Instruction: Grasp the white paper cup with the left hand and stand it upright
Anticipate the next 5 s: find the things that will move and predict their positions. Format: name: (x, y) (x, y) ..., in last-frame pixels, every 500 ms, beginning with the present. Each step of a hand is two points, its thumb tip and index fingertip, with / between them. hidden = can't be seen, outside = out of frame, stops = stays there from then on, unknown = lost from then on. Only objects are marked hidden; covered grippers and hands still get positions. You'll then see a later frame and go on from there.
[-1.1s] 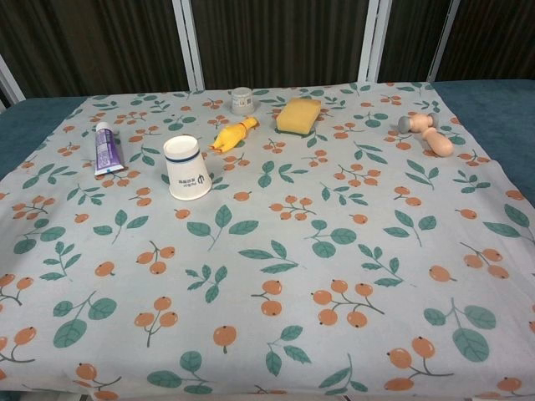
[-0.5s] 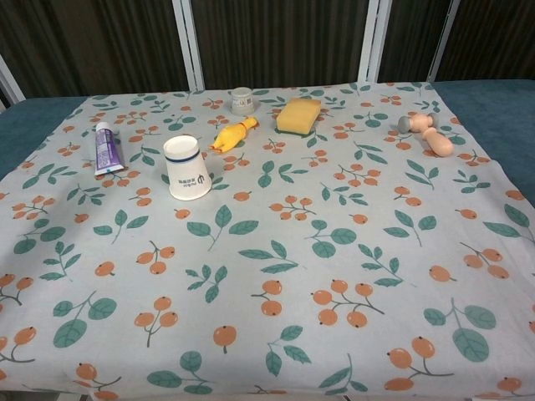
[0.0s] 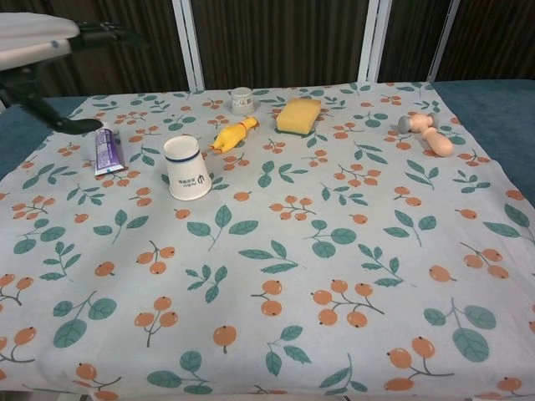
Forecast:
white paper cup: (186, 168) (186, 168) (186, 168) (187, 169) (194, 169) (220, 162) (210, 183) (217, 193) (224, 175) (227, 167) (227, 169)
left hand: (100, 124)/(146, 43) (150, 158)/(196, 106) (168, 170)/(216, 131) (171, 170)/(212, 140) (179, 171)/(203, 149) (201, 168)/(215, 138) (192, 194)/(205, 159) (193, 212)/(213, 164) (189, 207)/(219, 145) (215, 184)/(250, 125) (241, 192)/(261, 142)

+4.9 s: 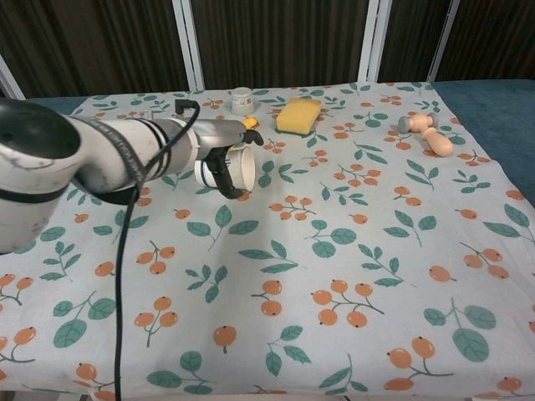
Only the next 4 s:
white paper cup: (227, 169) (228, 169) (227, 169) (227, 165) (235, 140) (200, 160) (197, 177) (191, 179) (191, 179)
left hand: (241, 194)/(262, 144) (242, 185)/(261, 135) (234, 187)/(248, 146) (236, 180)/(247, 144) (240, 145)/(236, 111) (202, 164)/(196, 129) (196, 177)/(196, 135) (181, 151)/(175, 90) outside

